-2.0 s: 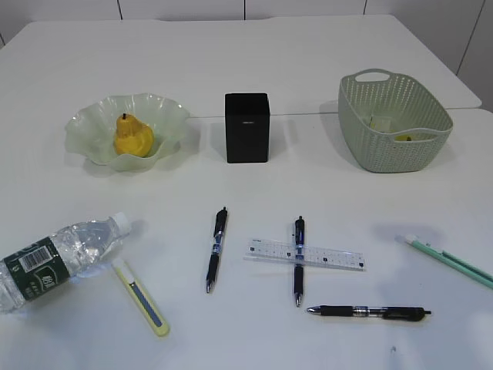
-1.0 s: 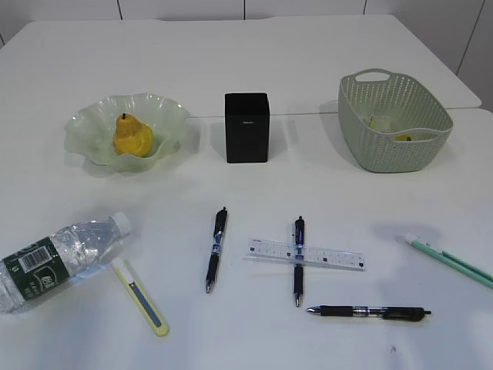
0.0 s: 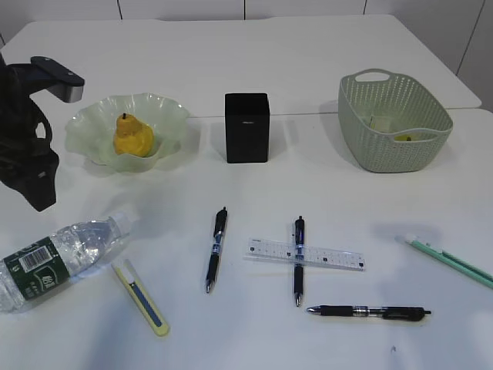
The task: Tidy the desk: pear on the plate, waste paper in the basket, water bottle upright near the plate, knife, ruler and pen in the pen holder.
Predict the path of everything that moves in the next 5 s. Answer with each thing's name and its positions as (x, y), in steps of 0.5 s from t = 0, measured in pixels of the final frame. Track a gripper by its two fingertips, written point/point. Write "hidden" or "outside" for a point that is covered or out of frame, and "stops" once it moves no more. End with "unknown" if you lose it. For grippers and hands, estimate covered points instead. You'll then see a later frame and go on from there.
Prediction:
clear water bottle with green label: (54, 261) (54, 261) (54, 261) (54, 261) (54, 261) (54, 261) (54, 261) (53, 259) (50, 254) (51, 254) (60, 228)
robot's left gripper: (21, 182)/(47, 206) (37, 187)/(62, 207) (48, 204)/(71, 230) (61, 216)/(80, 245) (74, 218)/(93, 247) (77, 233)/(94, 262) (77, 238)/(94, 267) (77, 242)/(91, 268) (75, 242)/(84, 260) (75, 242)/(85, 259) (76, 224)/(92, 234)

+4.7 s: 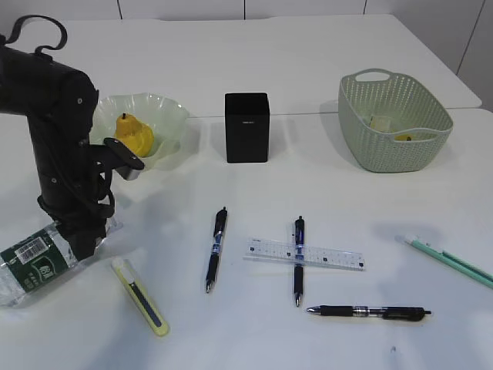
clear water bottle with green label: (52, 253) (65, 214) (77, 175) (79, 158) (36, 127) (43, 124) (61, 127) (74, 131) (80, 137) (82, 147) (65, 160)
robot's left gripper: (75, 238)/(86, 254) (80, 206)/(97, 213) (92, 160)/(111, 166) (99, 138)/(119, 140) (42, 101)/(67, 104) (2, 79)/(30, 80) (59, 95)/(83, 98) (80, 114)/(103, 118) (90, 122)/(112, 127) (86, 131)/(108, 136) (73, 138)/(96, 142)

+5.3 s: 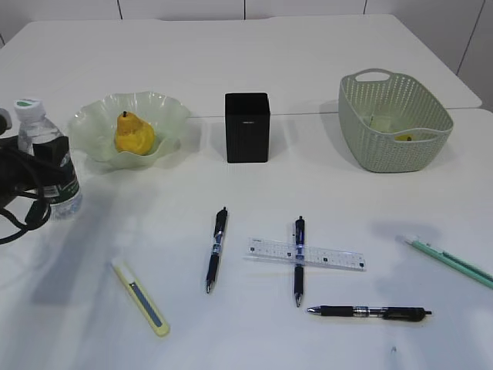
clear water bottle with green label: (51, 162) (61, 163) (62, 161) (63, 161) (63, 163) (62, 166) (62, 166) (61, 165) (59, 160) stops
robot's left gripper: (53, 140)/(76, 143) (60, 146)/(83, 149) (61, 147)/(84, 150) (66, 147)/(89, 151) (65, 150)/(87, 154) (64, 149)/(87, 153) (63, 149)/(86, 153) (64, 148)/(87, 152) (59, 138)/(82, 142) (63, 147)/(85, 151) (63, 147)/(85, 151)

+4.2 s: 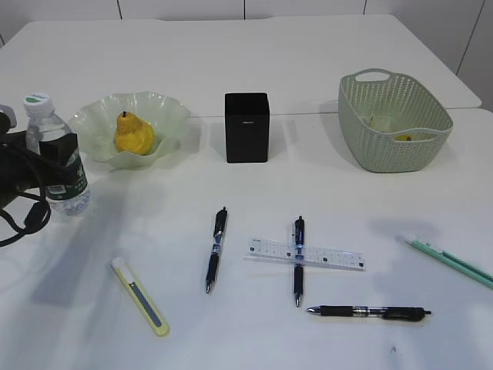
clear water bottle with green label: (58, 157) (57, 160) (57, 162) (56, 165) (61, 166) stops
robot's left gripper: (59, 138)/(82, 142) (63, 147)/(86, 151) (60, 147)/(87, 152) (50, 146)/(83, 149) (51, 145)/(86, 146) (49, 152)/(89, 153) (41, 134)/(83, 136) (25, 114)/(70, 120) outside/(47, 93) outside outside

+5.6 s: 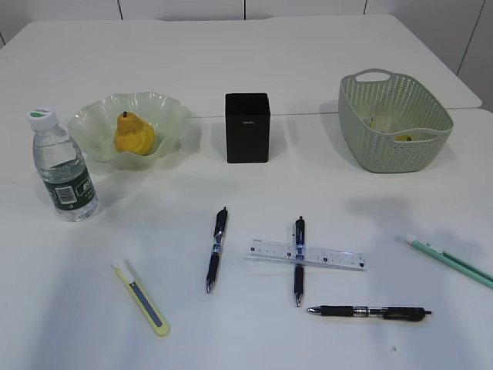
robot's right gripper: outside outside outside outside (464, 221)/outside (448, 202)/(476, 181) (445, 224)/(464, 200) (436, 247)/(454, 224) (433, 259)/(451, 236) (435, 257)/(455, 235) (435, 256)/(456, 235)

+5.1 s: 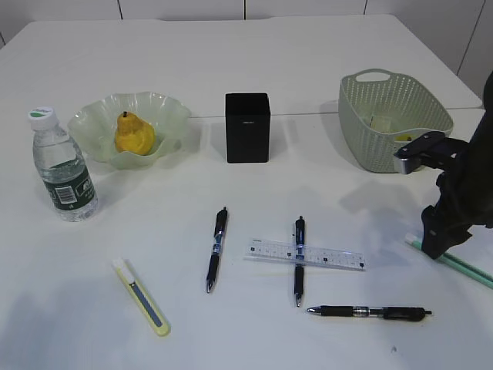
green utility knife: (454, 263) (454, 263) (454, 263) (454, 263) (454, 263) (454, 263) (454, 263) (450, 268) (452, 276) (433, 242) (420, 217)
robot's right gripper: (435, 256)/(456, 235) (434, 255)/(454, 233) (425, 252)/(441, 229) (423, 261)/(439, 239) (423, 265)/(438, 244) (424, 269)/(440, 249) (426, 272)/(441, 252) (431, 266)/(437, 258) (435, 271)/(440, 266) (413, 244)/(420, 242) (390, 175)/(399, 174)

